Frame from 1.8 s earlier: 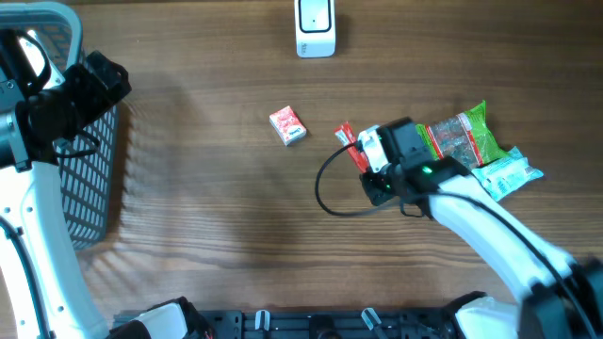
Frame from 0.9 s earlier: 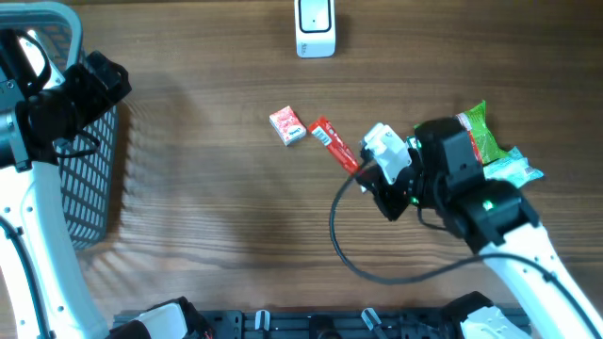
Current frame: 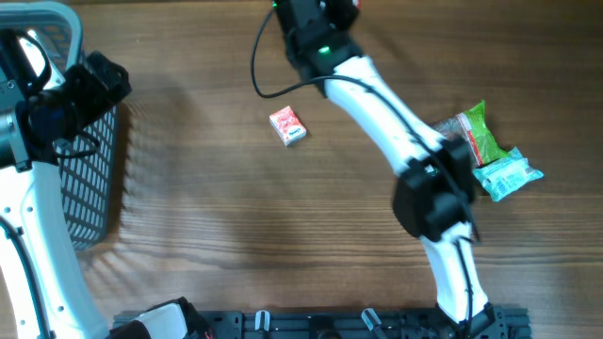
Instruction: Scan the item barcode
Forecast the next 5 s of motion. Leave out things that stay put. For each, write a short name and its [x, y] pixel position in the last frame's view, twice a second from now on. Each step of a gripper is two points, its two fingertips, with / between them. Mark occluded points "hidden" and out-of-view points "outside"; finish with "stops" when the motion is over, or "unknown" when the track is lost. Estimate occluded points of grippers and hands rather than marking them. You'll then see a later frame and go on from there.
red stick packet: [341, 2] [337, 8] [333, 13] [348, 8] [353, 7] [351, 5] [347, 10] [344, 11] [337, 23] [351, 11] hidden
robot's right gripper: outside [350, 17]/[350, 16] [345, 22]/[345, 21] [358, 19]/[358, 18] [369, 27]/[369, 26] [361, 13]/[361, 12] [357, 23]/[357, 22] [355, 23]/[356, 22] [349, 34]/[349, 33] [364, 24]/[365, 23] [438, 107]/[439, 107]

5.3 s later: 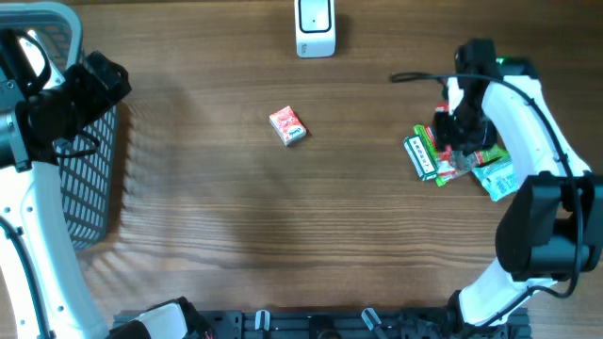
small red and white tissue pack: [287, 125] [287, 125] hidden hidden [287, 125] [287, 125] hidden [326, 97] [334, 119] [318, 140] [275, 142]
robot's right gripper: [435, 150]/[465, 149] [357, 105]/[393, 99] [266, 120]/[285, 109] [273, 120]/[283, 114] [276, 130]/[287, 123] [277, 131]/[288, 125] [283, 129]/[284, 128] [306, 99]/[307, 98] [348, 115]/[349, 115] [321, 139]/[322, 139] [280, 143]/[280, 143]

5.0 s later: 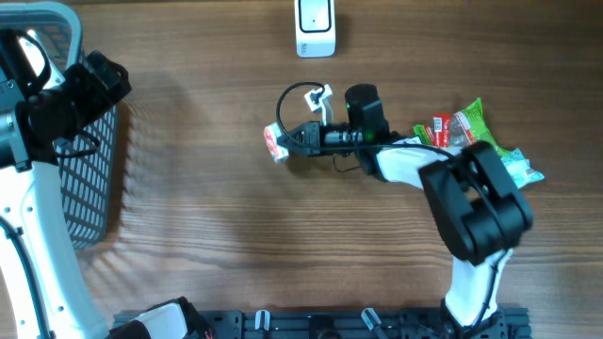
small red and white tissue pack: [275, 142] [282, 152] [283, 153] [283, 153] [283, 153] hidden hidden hidden hidden [305, 152] [304, 144]
robot's right gripper: [280, 143]/[280, 143] [292, 146]/[299, 150] [307, 136]/[334, 141] [274, 160]/[314, 145] [250, 136]/[289, 120] [272, 154]/[272, 153] [298, 147]/[302, 145] [282, 150]/[299, 142] [288, 156]/[298, 151] [291, 158]/[303, 151] [298, 154]/[299, 153]

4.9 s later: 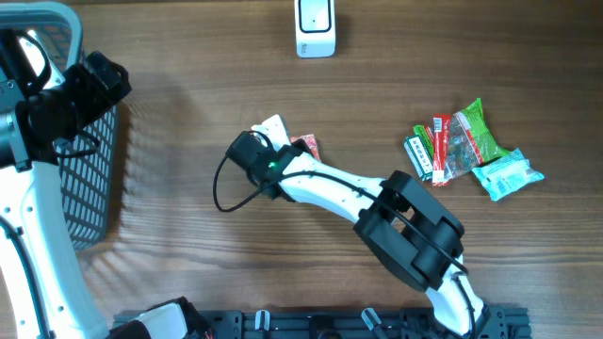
small red and white tissue pack: [305, 152] [300, 115] [291, 143] [296, 150] [300, 156] [300, 156] [300, 156] [300, 156] [300, 156] [300, 156] [288, 160]
robot's right gripper: [297, 154]/[298, 153] [296, 118]/[297, 118] [292, 140]/[293, 140] [295, 152]/[303, 152] [295, 143]/[326, 142] [321, 144]/[358, 140] [355, 142]/[360, 142] [403, 145]/[408, 145] [391, 142]/[402, 144] [298, 155]/[335, 146] [271, 175]/[298, 162]

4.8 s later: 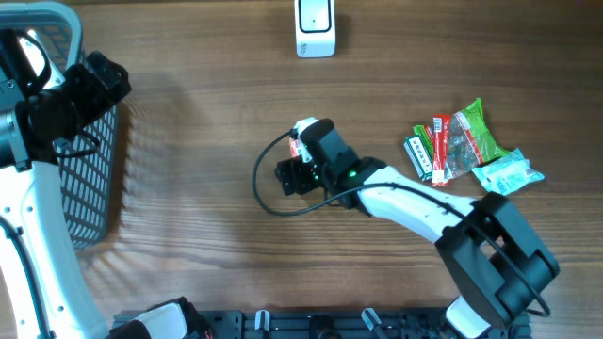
small red and white tissue pack: [300, 156] [277, 163] [277, 163] [277, 163] [276, 165] [276, 165] [276, 165] [276, 165] [291, 132] [303, 105] hidden
robot's right gripper: [277, 171]/[309, 159] [265, 173]/[291, 159] [268, 122]/[297, 113] [281, 151]/[293, 149] [279, 161]/[291, 159] [282, 163]/[293, 161] [278, 166]/[289, 164] [281, 164]/[291, 163] [282, 166]/[282, 166] [328, 76]/[329, 76] outside

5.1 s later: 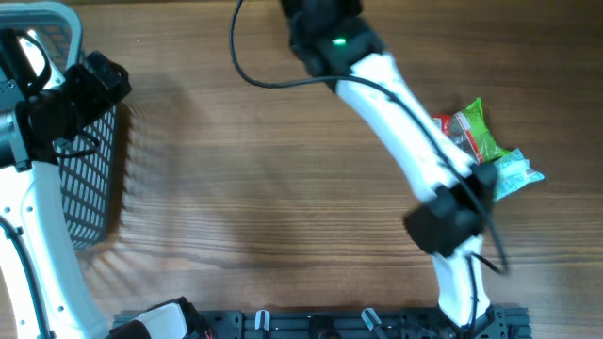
small red and white tissue pack: hidden hidden hidden [325, 14] [324, 11] [323, 8] hidden [374, 131] [388, 154] stops
robot's right gripper: outside [312, 6]/[312, 5] [314, 12]/[314, 11] [325, 13]/[326, 12] [324, 11]/[324, 11] [322, 9]/[322, 8] [347, 48]/[348, 47] [379, 127]/[380, 126] [375, 149]/[407, 140] [366, 140]/[407, 129] [363, 123]/[405, 114]

